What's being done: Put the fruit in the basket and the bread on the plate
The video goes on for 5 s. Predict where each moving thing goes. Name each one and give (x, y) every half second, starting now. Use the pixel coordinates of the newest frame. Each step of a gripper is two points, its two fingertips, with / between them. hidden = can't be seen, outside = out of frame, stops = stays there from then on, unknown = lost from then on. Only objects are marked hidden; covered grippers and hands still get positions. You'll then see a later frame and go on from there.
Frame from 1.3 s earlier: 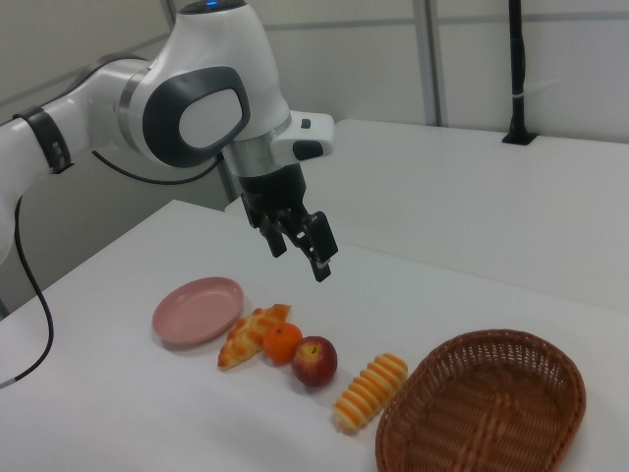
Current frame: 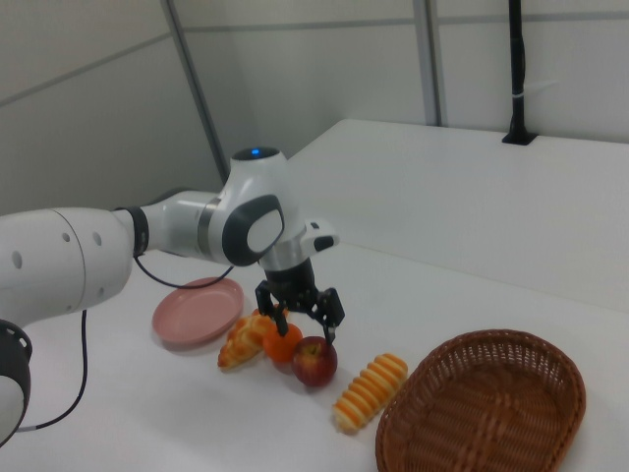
red apple: (314, 361) (320, 350) (326, 339) (331, 328) (381, 370) (431, 412) (474, 445) (489, 440) (504, 436) (504, 431) (487, 425)
striped bread roll: (371, 392) (371, 392) (371, 392) (371, 392) (371, 392) (371, 392) (371, 392) (371, 392) (371, 392) (367, 384) (359, 365)
gripper: (330, 341)/(287, 334) (326, 361)/(283, 353) (329, 363)/(292, 357) (343, 335)/(306, 328) (406, 336)/(365, 319) (472, 443)/(429, 416) (490, 457)/(439, 424) (416, 385)/(374, 358) (367, 389)/(328, 368) (377, 408)/(340, 389) (370, 407)/(350, 396)

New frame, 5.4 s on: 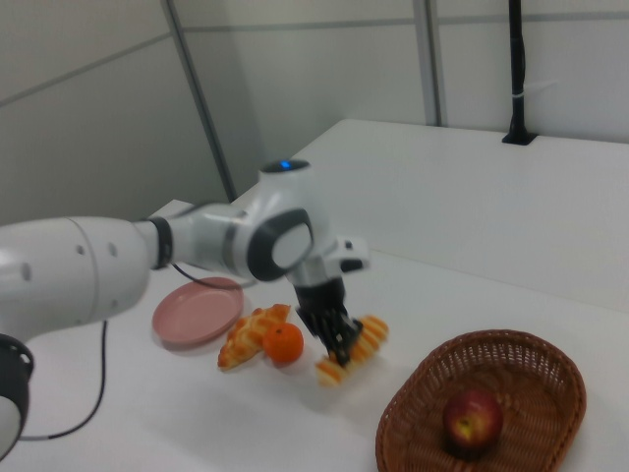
red apple: (473, 420) (479, 424) (485, 428) stops
striped bread roll: (353, 350) (291, 320) (230, 299) (190, 306) (195, 309) (201, 312) stops
orange: (283, 343) (283, 343) (283, 343) (283, 343) (283, 343) (283, 343) (286, 344) (297, 347) (309, 350) (345, 336) (390, 332)
gripper: (347, 370)/(340, 366) (293, 322)/(288, 321) (219, 305)/(215, 304) (185, 311)/(181, 311) (204, 314)/(190, 312) (241, 310)/(214, 302) (270, 314)/(242, 304) (295, 350)/(268, 338) (305, 367)/(281, 356) (330, 366)/(308, 356) (407, 353)/(382, 335)

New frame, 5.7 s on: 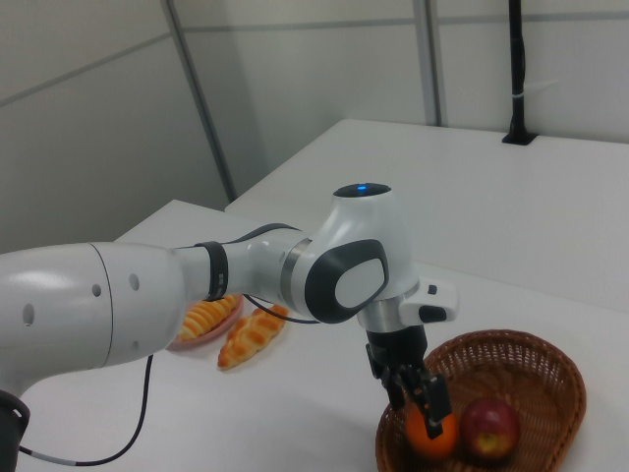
red apple: (489, 428) (499, 433) stops
orange: (432, 431) (442, 419) (445, 420) stops
braided bread: (253, 335) (253, 335) (253, 335) (253, 335) (256, 330) (259, 325) (238, 320) (210, 316) (182, 313) (176, 312) (176, 312)
gripper: (435, 434)/(401, 409) (377, 369)/(341, 349) (253, 326)/(222, 315) (249, 337)/(218, 326) (253, 344)/(230, 336) (251, 338)/(243, 334) (215, 299)/(209, 297) (165, 288)/(161, 287) (179, 294)/(159, 290) (190, 265)/(163, 256) (237, 272)/(206, 258)

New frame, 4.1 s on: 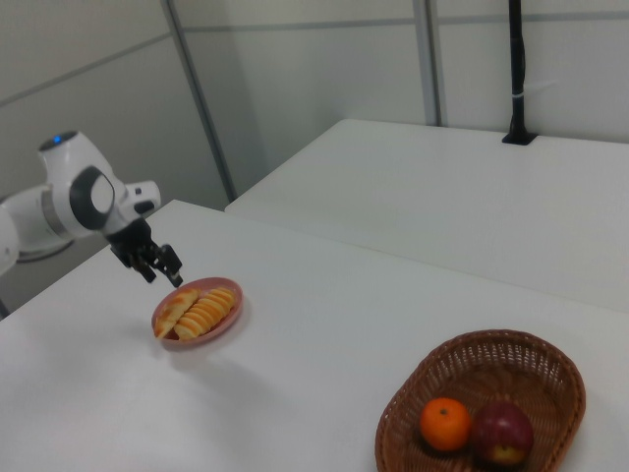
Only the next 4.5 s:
gripper: (178, 285)/(155, 281) (202, 265)/(175, 255) (248, 275)/(215, 258) (269, 281)/(236, 260) (281, 281)/(248, 255) (283, 278)/(250, 251) (285, 276)/(247, 252) (289, 276)/(249, 257) (290, 276)/(246, 261) (287, 277)/(243, 262)

